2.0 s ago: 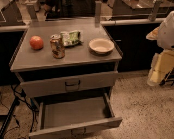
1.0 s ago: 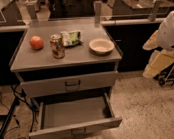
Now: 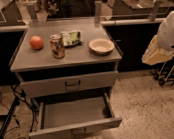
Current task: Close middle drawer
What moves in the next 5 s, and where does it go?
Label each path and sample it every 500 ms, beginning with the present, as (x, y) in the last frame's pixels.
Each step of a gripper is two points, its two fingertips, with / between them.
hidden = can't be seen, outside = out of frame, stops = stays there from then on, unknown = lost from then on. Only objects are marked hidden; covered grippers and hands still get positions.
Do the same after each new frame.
robot gripper: (142, 59)/(143, 62) (141, 66)/(142, 69) (135, 82)/(135, 86) (122, 104)/(123, 107) (109, 122)/(109, 125) (108, 123)/(108, 126) (105, 128)/(105, 130) (99, 131)/(100, 133) (94, 131)/(94, 134) (92, 131)/(92, 133) (91, 130)/(92, 133)

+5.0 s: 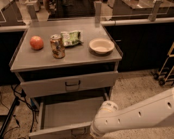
gray drawer with black handle: (75, 113) (75, 113) (75, 113) (75, 113) (75, 113) (75, 113) (74, 108) stops
robot gripper: (91, 130)/(92, 133) (90, 129)/(91, 132) (90, 128)/(90, 131) (89, 128)/(90, 130) (89, 128)/(90, 130) (91, 124)/(89, 135) (95, 113)/(88, 138) (95, 112)/(88, 138) (92, 119)/(89, 138) (90, 126)/(90, 131) (89, 126)/(90, 129)

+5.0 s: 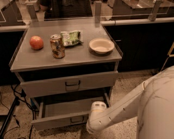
gray drawer with black handle: (74, 106) (74, 106) (74, 106) (74, 106) (74, 106) (73, 105) (73, 102) stops
robot gripper: (89, 126)/(90, 129) (89, 122)/(89, 124) (88, 118)/(88, 121) (88, 118)/(88, 121) (88, 118)/(88, 121) (91, 111)/(85, 127) (94, 104)/(82, 132) (91, 110)/(85, 127) (89, 113)/(87, 122) (87, 114)/(88, 117) (87, 111)/(87, 114)

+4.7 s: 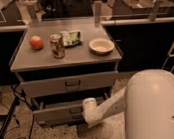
gray drawer with black handle: (73, 102) (73, 102) (73, 101) (73, 101) (72, 99) (72, 97) stops
robot gripper: (87, 112)/(87, 115) (86, 111)/(87, 113) (86, 110)/(86, 112) (86, 110)/(86, 112) (90, 105)/(84, 118) (94, 100)/(81, 123) (91, 104)/(83, 118) (87, 108)/(85, 113) (85, 108)/(85, 110) (83, 106)/(84, 108) (83, 105)/(83, 108)

